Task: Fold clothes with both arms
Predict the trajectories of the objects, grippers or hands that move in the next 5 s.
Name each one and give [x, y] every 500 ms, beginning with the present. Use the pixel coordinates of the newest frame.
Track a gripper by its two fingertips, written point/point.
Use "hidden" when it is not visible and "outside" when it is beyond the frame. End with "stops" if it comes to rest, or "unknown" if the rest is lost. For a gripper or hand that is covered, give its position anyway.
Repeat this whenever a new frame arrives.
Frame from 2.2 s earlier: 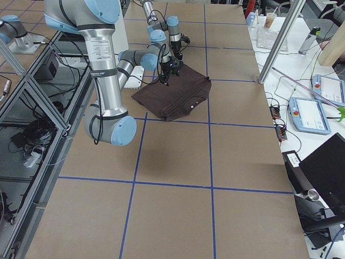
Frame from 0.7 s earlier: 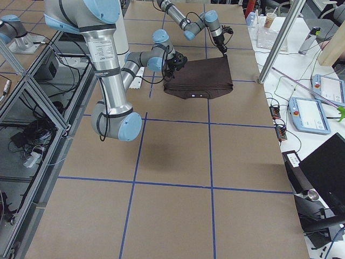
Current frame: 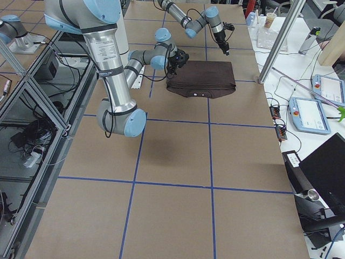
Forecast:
robot's left gripper: [224, 54]/[227, 56] [214, 48]/[216, 49] stops
robot's right gripper: [184, 64]/[176, 74] [182, 67]/[175, 77] [181, 73]/[175, 82] [176, 79]/[171, 87] [172, 83]/[169, 90] [168, 87]/[166, 95] [170, 83]/[166, 90] [172, 83]/[167, 89] [171, 85]/[166, 90] [171, 85]/[166, 89] [170, 85]/[168, 87]

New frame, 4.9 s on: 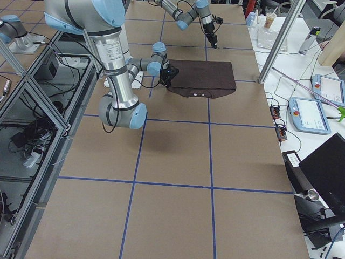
dark brown T-shirt: [201, 79] [200, 79] [200, 80] [199, 80] [199, 80] [199, 80] [199, 80] [199, 80] [196, 81] [192, 83] [195, 84]
robot's left gripper: [213, 48]/[215, 49] [212, 48]/[215, 49] [201, 51]/[204, 52] [181, 57]/[184, 58] [168, 58]/[172, 60] [165, 61]/[168, 62] [165, 63]/[167, 64] [166, 64]/[166, 64] [165, 62]/[165, 62] [162, 60]/[162, 60] [168, 57]/[168, 57]
robot's right gripper: [170, 85]/[167, 88] [169, 86]/[169, 86] [168, 84]/[168, 85] [167, 84]/[167, 85] [167, 84]/[167, 85] [167, 84]/[167, 84] [167, 84]/[167, 84] [167, 84]/[167, 84] [162, 84]/[162, 85] [157, 82]/[156, 83] [170, 80]/[170, 81]

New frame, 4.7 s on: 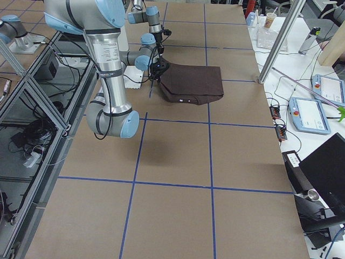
dark brown T-shirt: [191, 83] [197, 84] [200, 83] [202, 83] [203, 83] [205, 84] stops
robot's left gripper: [161, 60]/[161, 60] [175, 56]/[175, 56] [190, 54]/[190, 54] [196, 55]/[196, 55] [204, 55]/[204, 55] [211, 59]/[211, 59] [223, 58]/[224, 59] [212, 46]/[214, 49] [211, 23]/[208, 27] outside/[207, 2] outside
robot's right gripper: [159, 81]/[159, 82] [177, 79]/[177, 79] [194, 78]/[193, 78] [202, 78]/[201, 78] [208, 78]/[208, 79] [216, 81]/[216, 81] [232, 81]/[227, 86] [236, 84]/[229, 94] [235, 117]/[232, 131] [228, 137]/[228, 154] [209, 147]/[209, 164]

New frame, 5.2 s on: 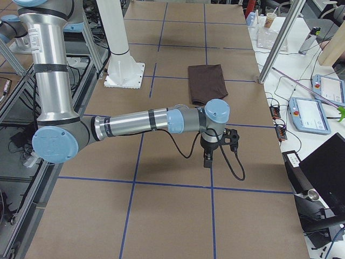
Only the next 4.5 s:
robot's left gripper: outside outside outside outside outside outside outside/[184, 1] outside/[189, 0] stops

